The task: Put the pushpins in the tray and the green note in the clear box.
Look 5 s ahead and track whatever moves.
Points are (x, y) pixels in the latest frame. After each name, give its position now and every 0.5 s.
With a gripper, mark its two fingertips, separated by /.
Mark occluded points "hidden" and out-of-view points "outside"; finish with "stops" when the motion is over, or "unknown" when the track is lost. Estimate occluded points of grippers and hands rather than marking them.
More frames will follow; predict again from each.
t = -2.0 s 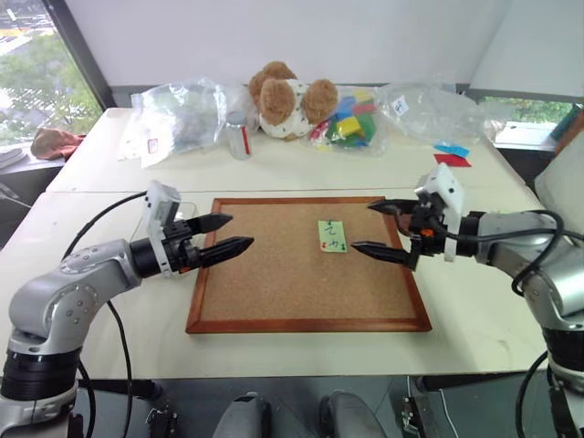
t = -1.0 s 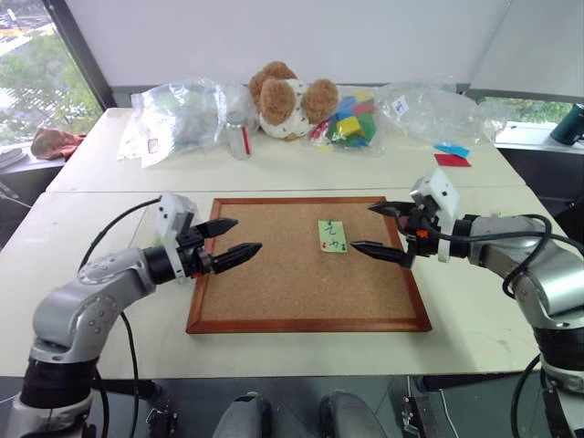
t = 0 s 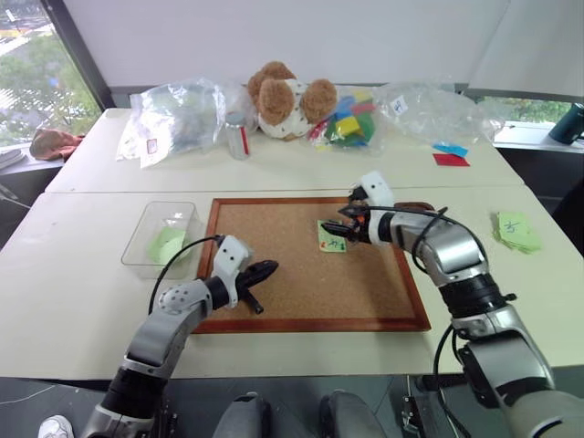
teal pushpin: (329, 223) (328, 224) (337, 213) (376, 182) (411, 210) (409, 211) hidden (409, 211) (409, 211) hidden (409, 211)
green pushpin: (342, 246) (340, 246) (340, 246) (340, 246) (340, 246) (340, 246) (340, 246) (340, 246) (340, 246) (381, 196) (422, 214)
right gripper: (338, 211)/(321, 224) (325, 222)/(318, 226) (334, 210)/(332, 213) (373, 179)/(372, 182) (410, 207)/(408, 210) (409, 206)/(395, 214) (368, 214)/(350, 229) (344, 239)/(328, 257) (337, 245)/(335, 247) (379, 193)/(377, 195) (421, 211)/(419, 214)

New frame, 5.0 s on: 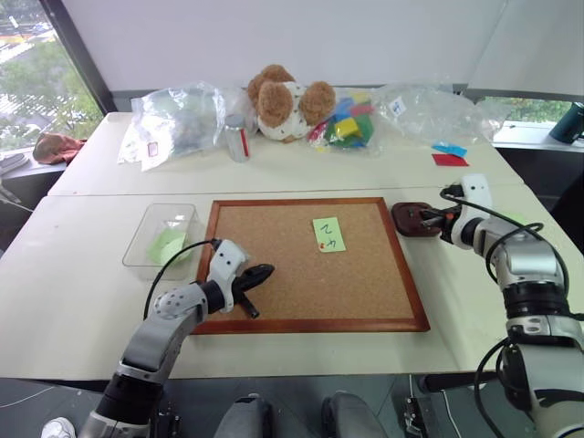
green paper note: (328, 235) (328, 235) (328, 235) (328, 235) (328, 235) (329, 231) (329, 214) (324, 214) (313, 218) (305, 216) (303, 217)
green pushpin: (422, 214) (405, 221) hidden (405, 221) (405, 221) (405, 221) hidden hidden hidden hidden hidden
red pushpin: (321, 245) (321, 245) (321, 245) (321, 245) (321, 245) (322, 242) (324, 228) (320, 229) (310, 234) stops
left gripper: (272, 266)/(275, 267) (271, 266)/(274, 267) (272, 266)/(275, 267) (271, 266)/(274, 267) (271, 266)/(274, 267) (270, 264)/(274, 267) (267, 257)/(276, 262) (278, 214)/(290, 219) (314, 197)/(320, 197) (319, 211)/(323, 210) (312, 214)/(316, 214)
right gripper: (421, 211)/(419, 214) (425, 209)/(403, 217) (360, 198)/(343, 219) (322, 240)/(314, 251) (320, 241)/(316, 246) (320, 239)/(318, 242) (322, 224)/(320, 227) (317, 225)/(315, 229) (307, 231)/(305, 235) stops

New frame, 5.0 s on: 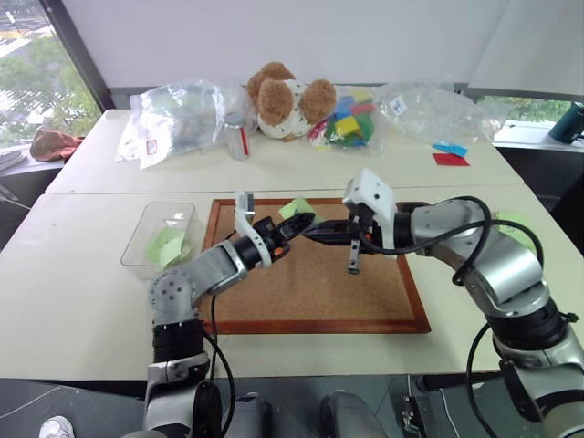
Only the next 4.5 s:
green paper note: (303, 217) (296, 225) (287, 215) (285, 217) (285, 218) (250, 192) (136, 196) (152, 215) (160, 223) (167, 228)
red pushpin: (307, 234) (318, 209) (415, 199) (419, 213) hidden hidden hidden hidden hidden hidden
left gripper: (312, 214)/(316, 214) (302, 219)/(305, 219) (294, 207)/(297, 207) (291, 209)/(294, 209) (291, 211)/(294, 211) (257, 183)/(260, 183) (143, 188)/(146, 190) (151, 189)/(164, 195) (150, 175)/(174, 186) (171, 182)/(196, 202)
right gripper: (303, 231)/(301, 234) (314, 205)/(313, 210) (413, 195)/(412, 198) (417, 210)/(415, 213) (438, 188)/(405, 203) (366, 181)/(351, 217) (333, 198)/(327, 242) (335, 199)/(327, 242) (340, 198)/(332, 241) (352, 201)/(342, 241)

